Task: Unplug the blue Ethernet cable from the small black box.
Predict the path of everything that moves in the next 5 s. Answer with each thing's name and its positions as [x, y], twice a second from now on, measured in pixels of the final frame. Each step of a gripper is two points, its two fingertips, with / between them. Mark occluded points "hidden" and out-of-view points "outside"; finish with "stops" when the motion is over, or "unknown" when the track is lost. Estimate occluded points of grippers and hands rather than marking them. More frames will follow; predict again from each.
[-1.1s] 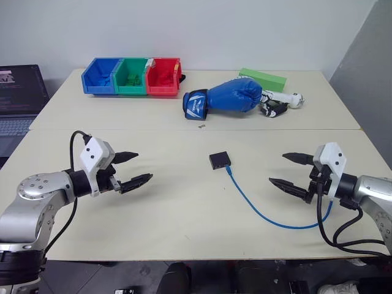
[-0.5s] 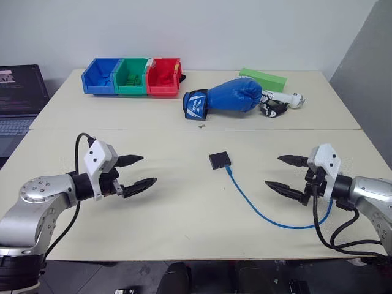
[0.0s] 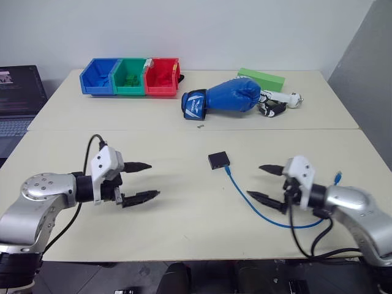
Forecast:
small black box: [220, 160] [220, 160] [221, 159] [214, 165] [195, 173] [193, 175] [193, 175] [192, 174] [193, 174] [193, 176] [194, 178]
blue Ethernet cable: [286, 205] [286, 205] [288, 205] [289, 199] [283, 188] stops
left gripper: [152, 167]/[160, 192] [166, 167]/[171, 194] [166, 166]/[172, 192] [175, 162]/[182, 178] [192, 169]/[195, 177] [195, 172]/[198, 178] [195, 172]/[198, 178] [195, 172]/[197, 177] [196, 172]/[198, 178] [196, 174]/[198, 179] [196, 176]/[197, 181]
right gripper: [258, 167]/[246, 192] [236, 172]/[222, 178] [234, 168]/[229, 170] [230, 163]/[228, 167] [211, 162]/[211, 168] [209, 162]/[209, 168] [210, 161]/[210, 169] [215, 155]/[213, 172] [211, 160]/[208, 175] [209, 163]/[206, 177] [207, 165]/[204, 179]

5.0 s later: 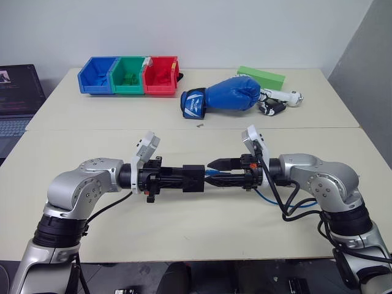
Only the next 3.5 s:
small black box: [194, 178] [193, 179] [193, 181] [184, 184] [171, 173] [162, 144] [139, 137] [132, 140]
blue Ethernet cable: [281, 190] [281, 190] [281, 191] [285, 196] [296, 178] stops
left gripper: [196, 176]/[197, 181] [196, 176]/[197, 182] [195, 178]/[197, 184] [187, 181]/[187, 187] [174, 170]/[176, 176] [162, 142]/[166, 145] [138, 136]/[144, 139] [122, 147]/[139, 153]
right gripper: [207, 165]/[204, 179] [207, 168]/[204, 180] [208, 173]/[206, 178] [219, 175]/[217, 178] [245, 136]/[243, 138] [240, 127]/[229, 142] [211, 140]/[206, 163] [215, 144]/[210, 167]

